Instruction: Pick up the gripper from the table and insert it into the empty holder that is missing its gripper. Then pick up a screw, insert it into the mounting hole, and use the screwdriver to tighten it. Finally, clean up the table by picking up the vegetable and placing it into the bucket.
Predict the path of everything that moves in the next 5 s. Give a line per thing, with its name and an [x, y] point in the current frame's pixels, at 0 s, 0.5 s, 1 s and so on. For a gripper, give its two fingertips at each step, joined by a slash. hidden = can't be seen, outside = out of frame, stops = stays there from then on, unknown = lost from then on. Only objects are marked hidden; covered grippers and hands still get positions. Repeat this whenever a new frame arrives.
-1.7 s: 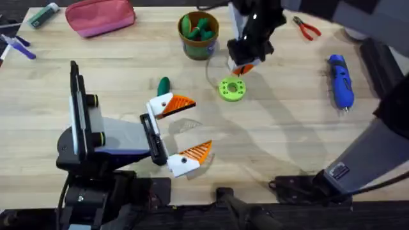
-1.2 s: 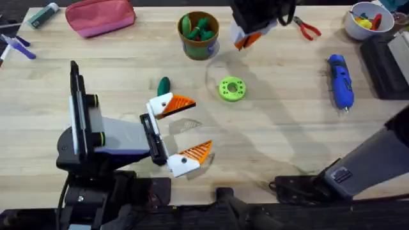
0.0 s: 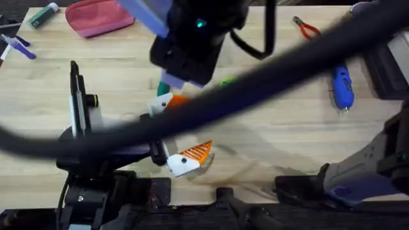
right gripper: [170, 90]/[171, 87] [161, 103]/[162, 100] [162, 106]/[162, 103] stops

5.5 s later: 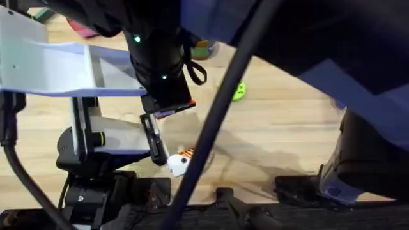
small black screw: hidden hidden hidden hidden hidden [164, 104] [164, 104] [164, 104] [164, 106] [165, 108] [169, 119]
left gripper: [196, 103]/[212, 141] [196, 103]/[212, 141] [196, 103]/[212, 141] [196, 103]/[212, 141] [196, 103]/[212, 141] [196, 103]/[212, 141] [196, 103]/[212, 141] [196, 103]/[212, 141] [196, 105]/[211, 138] [197, 107]/[210, 136] [202, 117]/[205, 124]
right gripper: [164, 106]/[164, 103] [164, 106]/[164, 103] [166, 117]/[162, 95] [168, 128]/[160, 87] [167, 115]/[172, 69] [194, 97]/[219, 58] [265, 80]/[313, 63] [313, 75]/[357, 82] stops

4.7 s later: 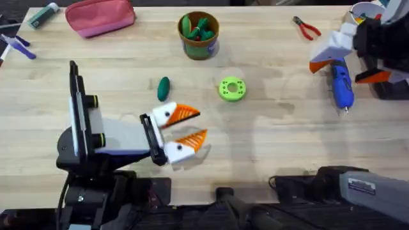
small black screw: [167, 114] [170, 123] stops
left gripper: [200, 113]/[207, 129] [203, 119]/[204, 121] stops
right gripper: [313, 73]/[355, 81] [311, 72]/[353, 80] [334, 55]/[379, 70] [334, 61]/[375, 74] [332, 65]/[370, 76] [326, 68]/[360, 74] [321, 73]/[353, 77] [321, 76]/[352, 79] stops

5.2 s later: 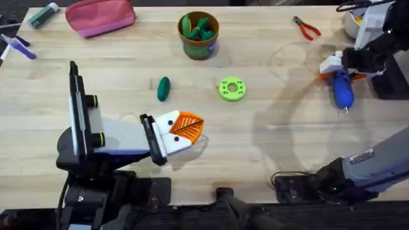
blue electric screwdriver: [341, 82] [341, 82] [339, 82] [347, 62] [355, 42] [320, 2] [241, 0] [204, 9] [186, 27] [170, 38] [155, 48]
right gripper: [320, 79]/[351, 79] [328, 75]/[348, 79] [330, 76]/[346, 79] [338, 55]/[356, 59] [347, 34]/[365, 40] [311, 0]/[331, 0] outside outside [167, 12]/[174, 17] [155, 37]/[163, 29] [143, 63]/[151, 41]

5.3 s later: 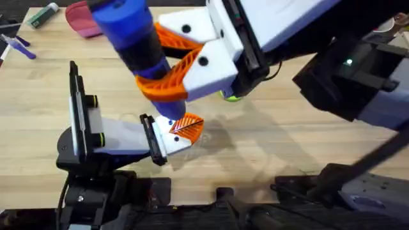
blue electric screwdriver: [146, 55] [133, 62] [128, 64] [127, 66] [127, 68] [127, 69] [128, 70] [128, 70] [128, 71] [130, 73] [130, 75]
right gripper: [136, 78]/[144, 48] [129, 89]/[135, 58] [123, 89]/[129, 59] [121, 89]/[127, 61] [121, 90]/[127, 62] [121, 90]/[127, 63] [121, 90]/[127, 63] [121, 90]/[127, 63] [121, 90]/[127, 64] [123, 91]/[128, 65] [123, 93]/[128, 67]

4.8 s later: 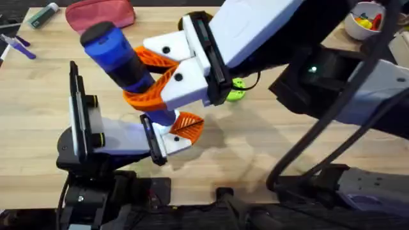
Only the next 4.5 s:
blue electric screwdriver: [130, 74] [130, 75] [126, 66] [161, 40] [235, 35] [290, 42] [290, 74] [290, 76] [289, 78] [288, 80]
right gripper: [123, 92]/[128, 66] [123, 93]/[128, 68] [120, 86]/[125, 59] [142, 42]/[151, 24] [209, 21]/[221, 15] [267, 41]/[279, 30] [276, 81]/[282, 68] [274, 75]/[282, 58] [271, 69]/[282, 48] [268, 63]/[282, 38]

